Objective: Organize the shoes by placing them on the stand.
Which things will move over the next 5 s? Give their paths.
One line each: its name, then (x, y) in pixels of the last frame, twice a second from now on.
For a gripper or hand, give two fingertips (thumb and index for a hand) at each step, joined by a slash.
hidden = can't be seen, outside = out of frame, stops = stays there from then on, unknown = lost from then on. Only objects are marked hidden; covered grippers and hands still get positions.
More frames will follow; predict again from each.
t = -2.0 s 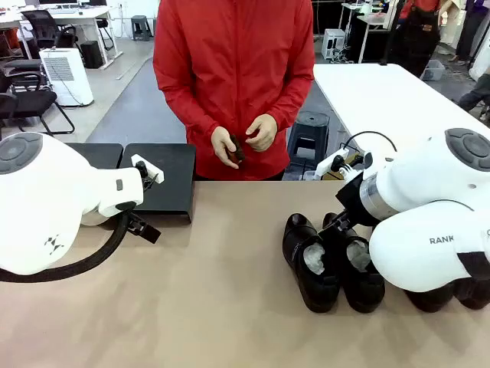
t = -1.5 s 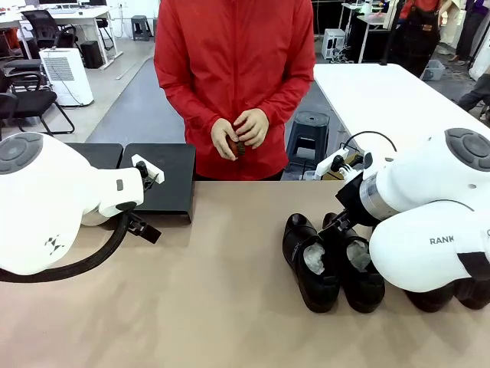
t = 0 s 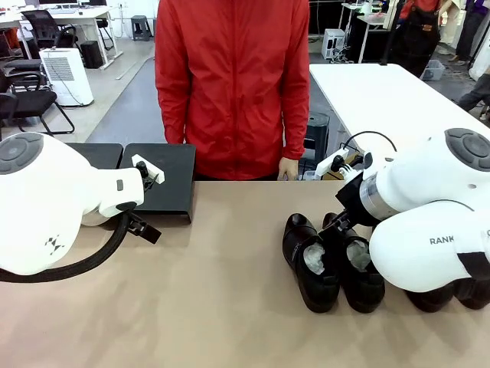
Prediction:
black leather shoe: (311, 263) (311, 263) (311, 263) (311, 263) (311, 263) (311, 263) (303, 244) (292, 219) (271, 120) (250, 109) (252, 105)
hand on the right: (280, 179)/(289, 183) (283, 179)/(292, 183) (280, 179)/(289, 183) (281, 177)/(289, 182) (285, 178)/(294, 184) (289, 220)/(322, 232) (284, 214)/(320, 225) (276, 197)/(310, 205) (263, 102)/(280, 123) (254, 94)/(257, 125) (261, 91)/(255, 122)
robot's left gripper: (156, 238)/(129, 220) (154, 219)/(125, 202) (133, 199)/(105, 185) (102, 190)/(74, 177) stops
robot's right gripper: (347, 214)/(321, 234) (353, 198)/(325, 216) (400, 180)/(372, 192) (439, 174)/(412, 183) (441, 175)/(413, 183) (441, 174)/(413, 183) (441, 174)/(413, 183) (441, 174)/(413, 183) (442, 181)/(412, 189) (478, 206)/(432, 212) (481, 210)/(433, 215)

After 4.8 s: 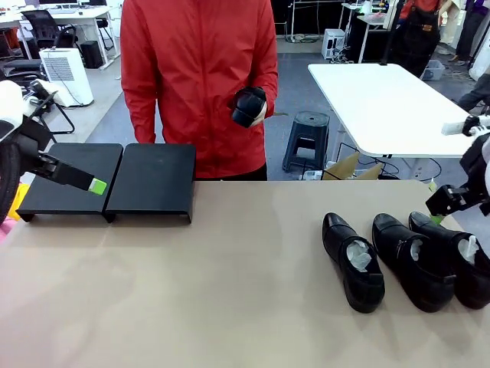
black leather shoe: (249, 106) (256, 104) (259, 102) (263, 97) (266, 92) (268, 87) (269, 86) (265, 85) (264, 95) (265, 108) (265, 119)
wooden shoe brush: hidden (227, 100) (243, 87) (248, 81) (254, 75) (253, 72) (251, 77) (250, 68) (252, 76) (256, 89) (258, 99)
hand on the left: outside (224, 87)/(228, 96) (246, 77)/(238, 95) (252, 70)/(244, 88) (257, 64)/(250, 81) (256, 61)/(249, 77) (254, 65)/(247, 79) (255, 58)/(248, 75) (256, 67)/(255, 80) (257, 80)/(264, 87) (257, 92)/(270, 93)
hand on the right: (254, 90)/(252, 124) (271, 92)/(260, 119) (275, 90)/(266, 114) (278, 88)/(267, 110) (281, 85)/(267, 107) (283, 83)/(266, 102) (284, 83)/(271, 101) (281, 85)/(272, 100) (279, 93)/(275, 105) (278, 102)/(278, 111) (277, 110)/(281, 116)
robot's right gripper: (483, 212)/(435, 217) (480, 218)/(433, 223) (474, 235)/(431, 234) (451, 237)/(430, 237) (452, 240)/(431, 239) (445, 251)/(425, 250) (443, 252)/(423, 251) (447, 262)/(427, 260) (447, 271)/(427, 270) (441, 272)/(435, 271) (435, 268)/(433, 268)

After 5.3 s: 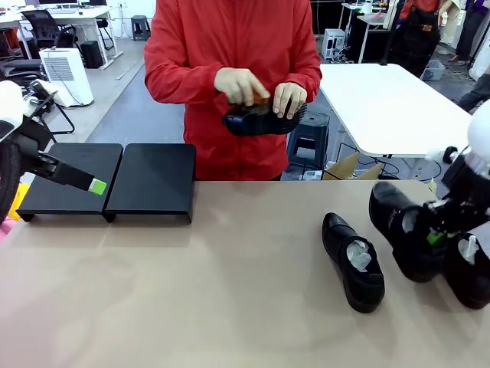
black leather shoe: (264, 120) (263, 119) (260, 120) (259, 109) (258, 98) (266, 78) (277, 79) (280, 80) (279, 86) (288, 84) (286, 82)
black leather shoe: (407, 231) (403, 195) (405, 205) (337, 228) (269, 251) (227, 274) (214, 274) stops
wooden shoe brush: (257, 101) (253, 101) (255, 106) (243, 99) (232, 93) (246, 71) (259, 64) (263, 63) stops
hand on the left: (255, 93)/(269, 96) (250, 92)/(262, 96) (252, 95)/(264, 101) (242, 88)/(248, 98) (232, 81)/(232, 95) (246, 60)/(246, 79) (264, 53)/(257, 73) (269, 50)/(262, 69) (270, 55)/(262, 73) stops
hand on the right: (276, 110)/(279, 117) (276, 102)/(281, 116) (274, 106)/(277, 117) (274, 96)/(276, 112) (273, 86)/(274, 107) (282, 75)/(277, 97) (291, 87)/(263, 98) (294, 92)/(266, 99) (296, 94)/(266, 103) (295, 94)/(272, 100) (295, 92)/(269, 98)
robot's right gripper: (434, 243)/(432, 242) (431, 211)/(429, 211) (432, 219)/(430, 219) (380, 221)/(377, 221) (290, 263)/(288, 263) (246, 284)/(244, 284) (231, 288)/(229, 287) (237, 286)/(223, 283) (253, 278)/(219, 271) (259, 278)/(217, 270) (258, 278)/(217, 270)

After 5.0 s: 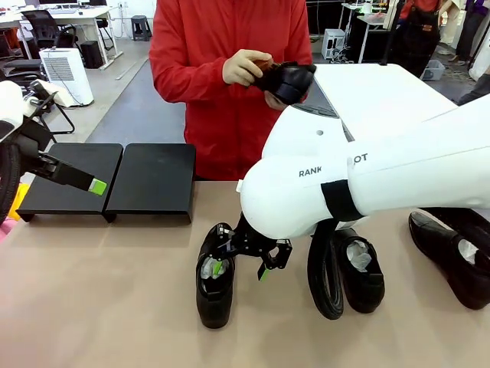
black leather shoe: (286, 82) (285, 78) (294, 77) (296, 79) (296, 81) (293, 86) (283, 94) (290, 94) (295, 91) (298, 88) (293, 87)
wooden shoe brush: (263, 67) (264, 66) (261, 72) (259, 76) (257, 81) (261, 81) (265, 80) (266, 83) (264, 85) (263, 84) (264, 77)
hand on the left: (270, 57)/(262, 75) (272, 55)/(264, 74) (268, 62)/(260, 79) (266, 66)/(258, 83) (262, 71)/(255, 87) (269, 70)/(261, 85) (277, 62)/(268, 77) (278, 68)/(268, 83) (273, 73)/(264, 88) (271, 73)/(262, 88) (274, 65)/(266, 80)
hand on the right: (295, 92)/(269, 98) (292, 86)/(267, 93) (292, 78)/(273, 87) (293, 76)/(276, 89) (295, 75)/(279, 97) (296, 76)/(295, 101) (291, 75)/(315, 94) (289, 75)/(319, 96) (292, 75)/(322, 100) (295, 75)/(324, 103) (290, 73)/(299, 102)
robot's left gripper: (102, 190)/(73, 177) (102, 190)/(73, 177) (154, 205)/(121, 188) (176, 220)/(137, 205) (210, 242)/(170, 224) (262, 287)/(217, 275) (277, 278)/(231, 276) (268, 279)/(225, 277) (265, 279)/(224, 278) (252, 285)/(230, 284) (237, 283)/(235, 283)
robot's right gripper: (258, 278)/(217, 270) (259, 278)/(217, 270) (302, 241)/(256, 233) (334, 234)/(285, 223) (391, 199)/(338, 184) (480, 196)/(418, 174) stops

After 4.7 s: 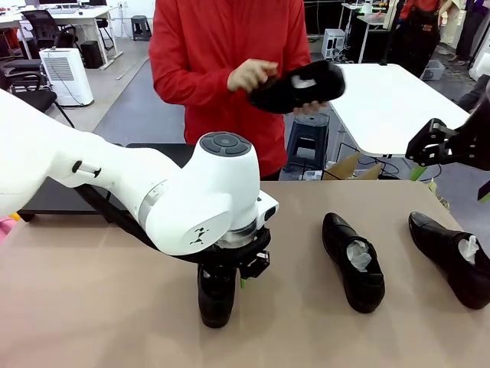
black leather shoe: (296, 87) (291, 86) (287, 96) (281, 92) (280, 93) (283, 95) (284, 103) (292, 111) (301, 110) (288, 108) (289, 133)
black leather shoe: (217, 276) (219, 275) (190, 243) (136, 201) (132, 200) (140, 207) (91, 186) (71, 167) (81, 166) (113, 165) (117, 165)
wooden shoe brush: (265, 80) (264, 76) (260, 81) (263, 80) (260, 81) (253, 84) (268, 86) (266, 98) (226, 91) (211, 101) (218, 105)
hand on the left: (276, 66)/(266, 80) (273, 65)/(266, 81) (260, 71)/(261, 82) (260, 69)/(263, 80) (258, 71)/(261, 81) (251, 73)/(255, 81) (279, 74)/(268, 88) (277, 90)/(266, 101) (227, 79)/(226, 91) (211, 90)/(212, 103) (218, 94)/(219, 107)
hand on the right: (292, 75)/(325, 103) (289, 71)/(281, 101) (277, 74)/(273, 107) (280, 74)/(273, 106) (281, 76)/(268, 108) (280, 81)/(255, 110) (285, 84)/(299, 114) (282, 91)/(304, 124) (289, 87)/(279, 120) (282, 85)/(270, 118) (279, 111)/(295, 128)
robot's left gripper: (244, 284)/(231, 283) (237, 282)/(235, 281) (220, 258)/(218, 258) (152, 208)/(150, 207) (159, 215)/(157, 215) (158, 215)/(156, 215) (108, 193)/(105, 193) (87, 174)/(85, 174) (99, 172)/(97, 172) (126, 172)/(124, 171) (130, 168)/(128, 167)

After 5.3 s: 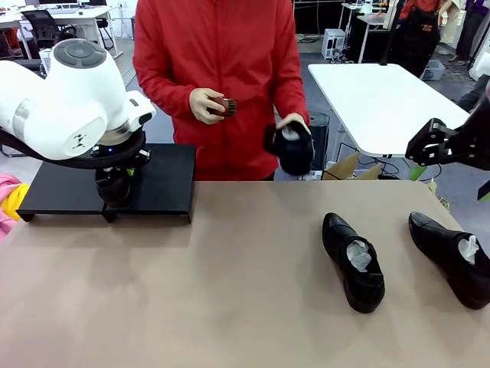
black leather shoe: (290, 147) (298, 227) (304, 260) (306, 265) stops
black leather shoe: (354, 263) (354, 263) (354, 263) (354, 263) (354, 263) (354, 263) (354, 263) (354, 263) (354, 263) (355, 249) (358, 202)
wooden shoe brush: (223, 107) (225, 112) (223, 114) (225, 115) (227, 115) (231, 115) (236, 116) (238, 116) (228, 117) (223, 119) (227, 117)
hand on the left: (223, 96)/(224, 110) (226, 100)/(223, 115) (225, 103)/(220, 118) (226, 104)/(223, 120) (227, 105)/(227, 120) (231, 105)/(232, 120) (236, 105)/(238, 120) (239, 104)/(239, 120) (230, 106)/(226, 122) (225, 108)/(221, 125) (229, 107)/(227, 123)
hand on the right: (278, 127)/(309, 134) (287, 204)/(318, 219) (296, 235)/(324, 249) (292, 224)/(322, 242) (283, 194)/(302, 203) (285, 177)/(295, 180) (293, 172)/(301, 175) (304, 180)/(319, 185) (328, 232)/(375, 243) (333, 233)/(373, 234) (338, 182)/(360, 182)
robot's left gripper: (131, 171)/(129, 171) (128, 173)/(126, 173) (133, 174)/(131, 174) (135, 176)/(132, 175) (141, 174)/(123, 172) stops
robot's right gripper: (478, 196)/(416, 175) (478, 196)/(416, 175) (478, 196)/(416, 175) (478, 196)/(416, 175) (478, 196)/(416, 175) (478, 196)/(416, 175) outside/(466, 182) outside outside outside outside

